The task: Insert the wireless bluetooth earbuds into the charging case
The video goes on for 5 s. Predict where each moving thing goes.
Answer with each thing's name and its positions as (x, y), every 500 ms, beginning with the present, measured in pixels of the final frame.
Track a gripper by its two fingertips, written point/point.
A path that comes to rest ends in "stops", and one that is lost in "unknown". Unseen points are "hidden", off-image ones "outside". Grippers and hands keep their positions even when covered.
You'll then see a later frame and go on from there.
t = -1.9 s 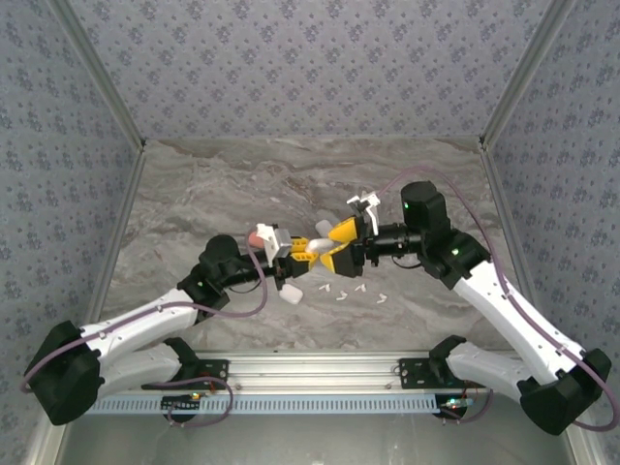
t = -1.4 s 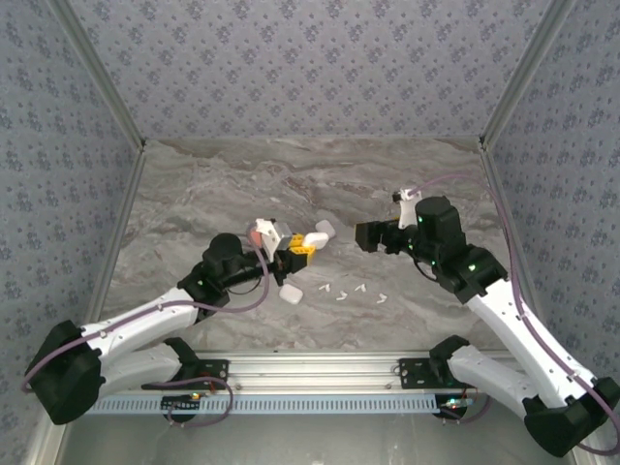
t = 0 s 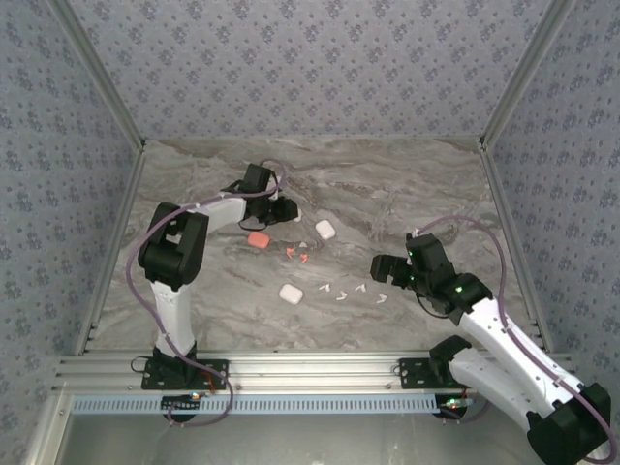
white charging case: (325, 230) (325, 230) hidden hidden hidden hidden hidden hidden hidden hidden (312, 223)
robot's left gripper: (288, 217)/(296, 215) (270, 215)/(282, 211) (227, 212)/(247, 209) (201, 234)/(232, 226) (203, 237)/(234, 229) (217, 239)/(243, 233) (259, 225)/(273, 226) (296, 228)/(307, 233) (311, 235)/(316, 237) (313, 231)/(316, 233) (304, 226)/(306, 229)
robot's right gripper: (378, 264)/(411, 270) (375, 264)/(409, 268) (338, 252)/(371, 244) (318, 237)/(345, 227) (319, 236)/(338, 228) (324, 236)/(336, 230) (322, 235)/(333, 222) (317, 243)/(326, 227) (316, 243)/(325, 227) (314, 254)/(332, 223) (330, 238)/(351, 213)

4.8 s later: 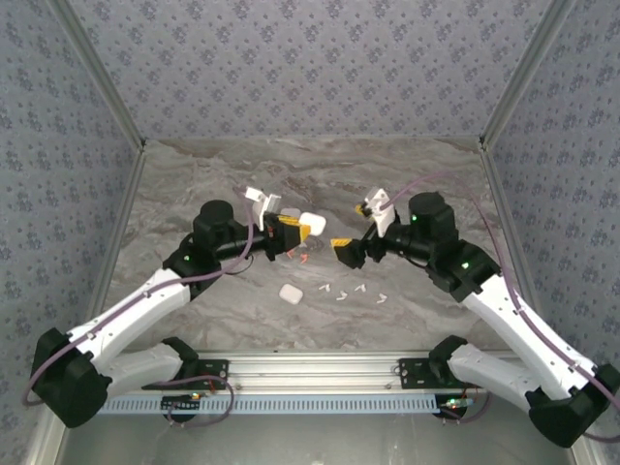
white charging case: (312, 224) (311, 222) (310, 220) (309, 222) (310, 228) (310, 234) stops
robot's left gripper: (306, 225)/(308, 228) (304, 222)/(307, 226) (304, 222)/(306, 226) (303, 223)/(306, 227) (304, 229)/(307, 234) (303, 239)/(306, 244) stops
robot's right gripper: (332, 242)/(355, 212) (324, 232)/(342, 213) (320, 221)/(339, 205) (319, 211)/(338, 196) (346, 205)/(369, 195) (379, 274)/(398, 280) (382, 292)/(393, 296) (381, 293)/(390, 296) (380, 295)/(387, 298) (380, 294)/(386, 296) (375, 254)/(381, 253)

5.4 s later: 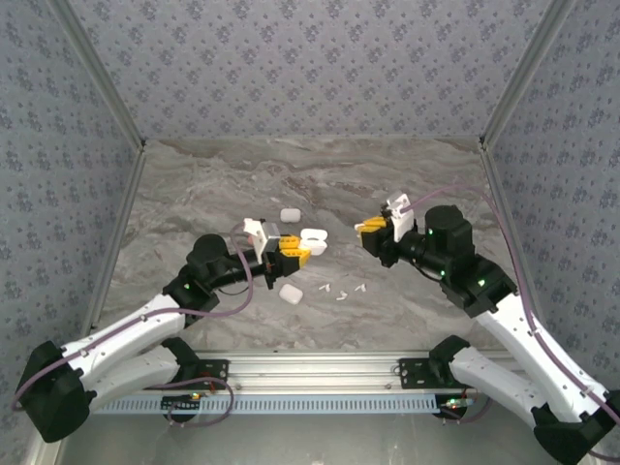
white charging case: (313, 242) (313, 242) (314, 242) (315, 242) (314, 240) (308, 237) (302, 235) (301, 237) (301, 237) (300, 238) (305, 240)
white earbud: (359, 227) (338, 232) (322, 237) (322, 242) (321, 242) (317, 239) (311, 238) (310, 240) (309, 239) (309, 240) (313, 243)
white earbud: (360, 288) (360, 288) (360, 288) (360, 288) (360, 288) (360, 288) (360, 288) (360, 288) hidden hidden (361, 249)
robot's left gripper: (306, 246)/(308, 250) (308, 246)/(310, 250) (308, 245)/(310, 249) (309, 246)/(311, 251) (309, 245)/(311, 250) (303, 240)/(305, 245) (296, 240)/(299, 245) stops
robot's right gripper: (359, 230)/(364, 225) (328, 238)/(332, 231) (325, 239)/(329, 232) (324, 242)/(328, 235) (325, 250)/(333, 235) (352, 232)/(369, 222) (365, 278)/(382, 279) (359, 281)/(373, 283) (359, 284)/(369, 285) (361, 284)/(367, 285) (366, 266)/(371, 266)

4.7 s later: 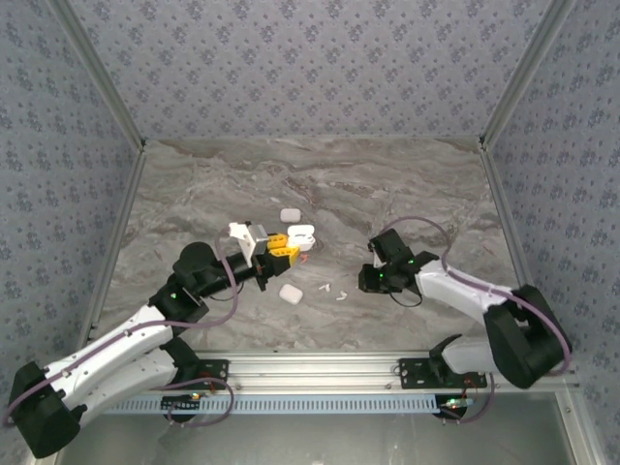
white charging case: (300, 238) (308, 241) (312, 246) (311, 247) (311, 247) (312, 248) (314, 249) (313, 247) (315, 248) (315, 250) (295, 229)
white earbud: (309, 240) (316, 244) (320, 249) (319, 250) hidden hidden (322, 252) hidden hidden hidden hidden
white earbud: hidden (361, 249) (325, 236) (312, 243) (307, 246) (306, 248) (308, 249) (306, 248) hidden hidden hidden
robot's left gripper: (294, 242)/(297, 247) (302, 246)/(304, 250) (305, 250)/(308, 255) (306, 251)/(308, 256) (306, 252)/(308, 257) (307, 253)/(309, 257) (307, 252)/(309, 256) (307, 251)/(309, 256) (308, 251)/(310, 256) (309, 251)/(311, 256) (290, 230)/(293, 232)
robot's right gripper: (362, 283)/(367, 283) (364, 245)/(370, 243) (328, 234)/(332, 228) (314, 239)/(317, 233) (309, 244)/(312, 238) (306, 251)/(313, 237) (326, 243)/(344, 224) (309, 259)/(321, 242) (312, 263)/(324, 243) (320, 258)/(341, 238) (355, 245)/(390, 236)

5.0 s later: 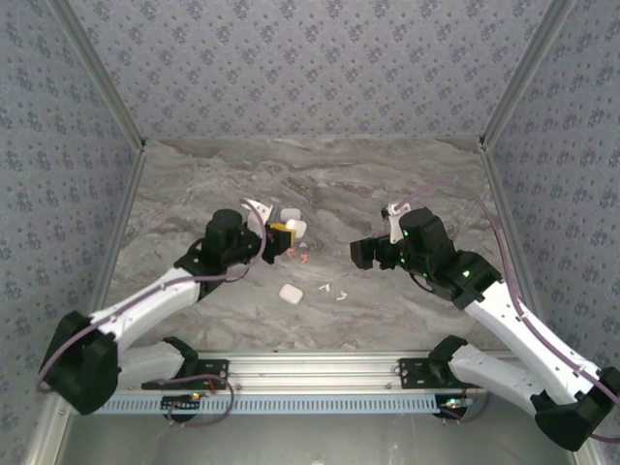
white charging case: (295, 229) (313, 220) (320, 217) stops
robot's left gripper: (290, 230)/(293, 232) (312, 215)/(316, 216) (318, 216)/(322, 215) (311, 213)/(323, 213) (281, 193)/(303, 194) (205, 232)/(235, 222) (192, 254)/(220, 239) (196, 255)/(224, 241) (221, 249)/(241, 241) (267, 229)/(277, 234) (303, 240)/(309, 245)
robot's right gripper: (355, 244)/(389, 236) (366, 255)/(401, 252) (374, 264)/(409, 264) (376, 266)/(411, 266) (358, 278)/(393, 273) (308, 300)/(337, 278) (288, 310)/(309, 286) (290, 306)/(303, 291) (297, 280)/(308, 267) (311, 251)/(322, 234) (311, 252)/(321, 234)

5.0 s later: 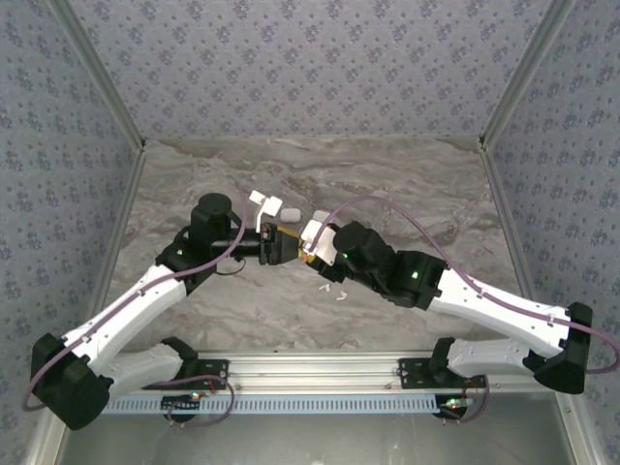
white charging case: hidden hidden (316, 235) (320, 238) (321, 237) (316, 237) (297, 242) (287, 243) stops
robot's left gripper: (304, 240)/(309, 245) (309, 241)/(311, 243) (312, 236)/(314, 240) (318, 240)/(320, 245) (318, 239)/(320, 244) (314, 240)/(316, 245) (288, 248)/(291, 253) stops
robot's right gripper: (311, 252)/(321, 234) (309, 257)/(324, 231) (332, 249)/(355, 221) (325, 239)/(349, 218) (328, 226)/(354, 208) (344, 226)/(368, 212) (352, 273)/(371, 275) (342, 290)/(358, 291) (335, 292)/(348, 292) (338, 292)/(346, 292) (342, 281)/(349, 280)

